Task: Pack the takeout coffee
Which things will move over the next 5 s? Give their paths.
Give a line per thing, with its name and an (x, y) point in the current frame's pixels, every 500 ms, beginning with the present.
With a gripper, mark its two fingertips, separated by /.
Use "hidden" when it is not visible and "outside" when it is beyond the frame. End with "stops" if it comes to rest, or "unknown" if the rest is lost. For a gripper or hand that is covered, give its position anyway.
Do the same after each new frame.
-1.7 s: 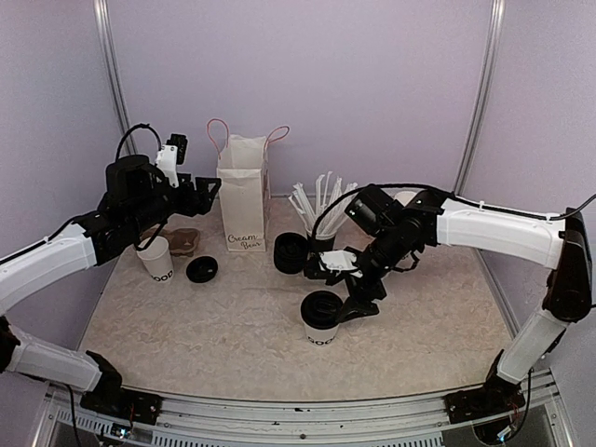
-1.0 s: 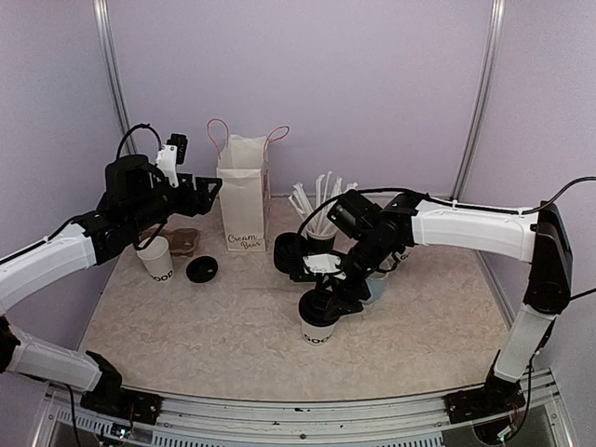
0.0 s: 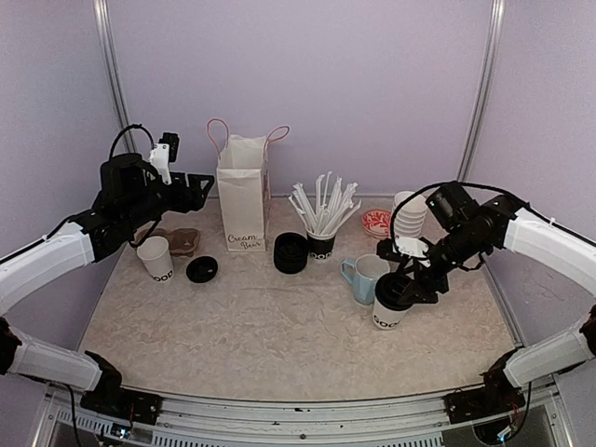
white coffee cup with black lid: (392, 302) (433, 284) (450, 277) stops
white paper cup: (156, 260) (156, 260) (156, 260) (156, 260) (156, 260) (156, 260) (156, 262) (186, 249) (258, 289) (293, 325) (297, 328)
robot's left gripper: (184, 176)/(212, 179) (184, 176)/(212, 179) (185, 176)/(212, 179) (184, 181)/(213, 182) (154, 204)/(185, 204) (151, 236)/(172, 234) (160, 250)/(167, 251) (186, 240)/(187, 240) (281, 281)/(282, 282) (308, 332)/(310, 333) (311, 322)/(319, 334)
robot's right gripper: (399, 293)/(399, 282) (454, 268)/(459, 261) (458, 249)/(465, 241) (438, 245)/(439, 244) (403, 298)/(393, 263) (387, 301)/(382, 271) (387, 303)/(383, 273) stops

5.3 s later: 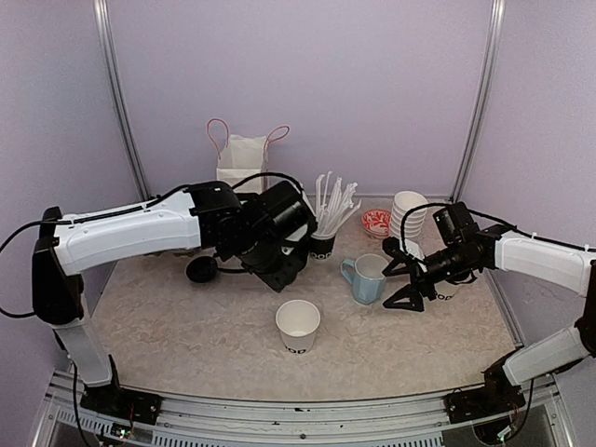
black plastic lid: (202, 269) (202, 269) (197, 269) (210, 267) (260, 232) (294, 201) (301, 195) (305, 193) (308, 198) (311, 203) (309, 205)
robot's left gripper: (276, 268)/(292, 281) (203, 258)/(221, 266) (204, 270)/(214, 273) (215, 275)/(218, 276) (280, 212)/(283, 213) (311, 208)/(311, 209) (307, 191)/(307, 191) (308, 189)/(308, 188) (314, 196)/(314, 195) stops
robot's right gripper: (385, 304)/(384, 276) (385, 304)/(384, 276) (385, 304)/(385, 275) (385, 304)/(385, 276) (385, 248)/(386, 213) (344, 214)/(343, 180) (319, 209)/(321, 176) (315, 211)/(315, 178) (311, 215)/(311, 185) (314, 220)/(310, 189) (315, 213)/(313, 192)

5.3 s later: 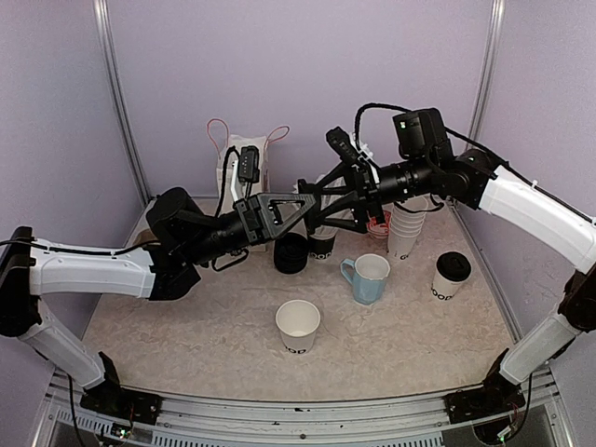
white paper cup: (298, 327) (298, 327) (298, 327) (298, 327) (298, 327) (298, 327) (298, 327) (298, 327) (310, 332) (318, 335) (318, 335)
black plastic lid: (308, 206) (301, 205) (300, 207) (301, 210) (304, 212) (307, 217) (323, 243) (324, 268) (325, 291) (326, 311) (326, 317)
robot's left gripper: (314, 200)/(313, 198) (304, 198)/(304, 197) (299, 206)/(298, 206) (296, 202)/(294, 201) (300, 204)/(298, 203) (303, 210)/(295, 205) (263, 246)/(271, 242) (257, 317)/(265, 317) (293, 322)/(301, 322) (303, 323)/(311, 323) (303, 323)/(311, 323)
robot's right gripper: (315, 212)/(314, 197) (312, 225)/(312, 200) (315, 222)/(316, 184) (308, 226)/(308, 192) (306, 220)/(307, 202) (310, 220)/(310, 213) (331, 248)/(331, 240) (328, 273)/(327, 266) (330, 293)/(328, 286) (334, 310)/(332, 302) (329, 323)/(325, 314)

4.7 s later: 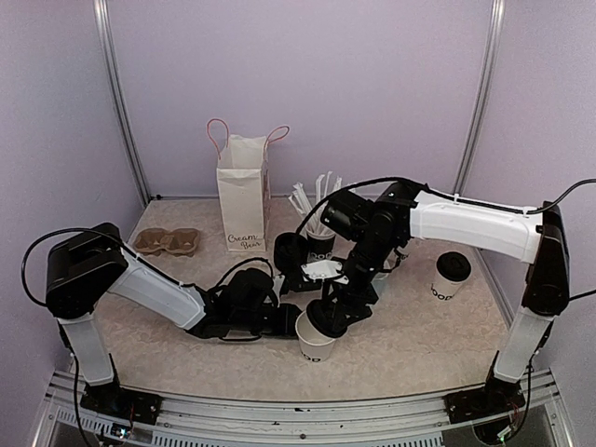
robot's left gripper: (303, 323)/(311, 323) (301, 324)/(309, 324) (277, 341)/(285, 342) (294, 345)/(301, 346) (299, 343)/(306, 343) (287, 337)/(299, 337) (290, 281)/(307, 283) (307, 300)/(326, 304) (312, 312)/(328, 317) (313, 314)/(327, 318) (310, 308)/(327, 314)
robot's right gripper: (331, 320)/(328, 311) (329, 319)/(326, 310) (327, 320)/(323, 311) (325, 328)/(320, 315) (324, 336)/(317, 319) (334, 335)/(322, 305) (354, 312)/(352, 285) (354, 319)/(356, 297) (348, 325)/(350, 310) (346, 327)/(348, 315) (343, 324)/(344, 310)

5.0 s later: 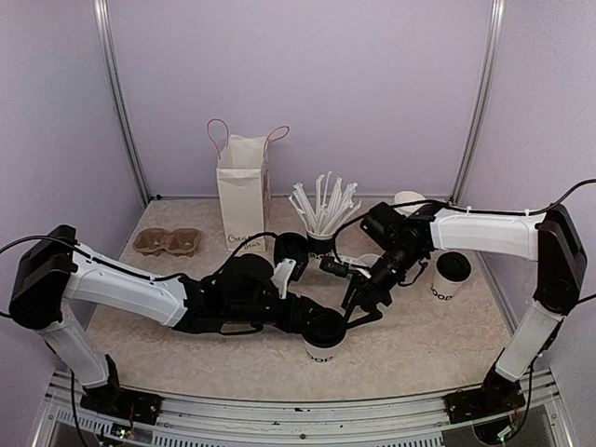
white paper cup: (324, 336) (323, 336) (323, 337) (320, 329) (320, 325) (322, 324) (326, 322) stops
black plastic lid: (324, 327) (323, 327) (324, 328) (321, 319) (321, 315) (323, 314) (327, 312) (330, 310) stops
robot's left gripper: (310, 308)/(327, 314) (298, 311)/(317, 318) (298, 339)/(316, 345) (286, 322)/(305, 326) (287, 318)/(307, 321) (297, 322)/(315, 324) (300, 323)/(315, 325) (298, 319)/(316, 324) (288, 261)/(312, 267) (192, 174)/(215, 170) (188, 163)/(208, 157)
robot's right gripper: (343, 324)/(344, 310) (343, 315)/(342, 299) (344, 340)/(340, 323) (355, 367)/(347, 349) (353, 315)/(350, 299) (338, 310)/(338, 299) (333, 311)/(333, 306) (333, 310)/(335, 298) (337, 287)/(338, 257) (351, 272)/(351, 239) (352, 295)/(348, 256)

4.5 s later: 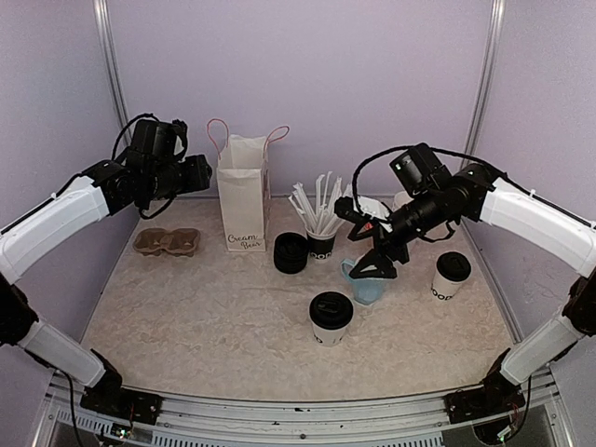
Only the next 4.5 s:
white paper cup: (330, 321) (330, 321) (330, 321) (330, 321) (328, 323) (333, 327) (343, 335) (344, 344) (339, 348) (346, 346)
black plastic lid: (332, 309) (332, 309) (331, 309) (331, 310) (329, 311) (334, 314) (346, 317) (347, 324) (338, 336) (347, 337)
white paper bag with orange handles: (244, 195) (244, 195) (244, 195) (244, 195) (242, 194) (224, 196) (224, 211) (212, 224) (212, 257) (210, 273)
robot's left gripper: (189, 176)/(211, 172) (189, 163)/(209, 156) (213, 160)/(228, 155) (220, 158)/(225, 155) (219, 157)/(219, 157) (201, 155)/(201, 155) (178, 159)/(178, 159) (178, 180)/(179, 179) (182, 208)/(182, 208) (183, 227)/(183, 226)
robot's right gripper: (352, 274)/(351, 240) (352, 295)/(348, 256) (353, 302)/(347, 260) (332, 329)/(321, 288) (332, 333)/(322, 296) (339, 331)/(331, 299) (358, 339)/(350, 305) (357, 347)/(347, 314) (361, 351)/(348, 308) (351, 359)/(336, 315)

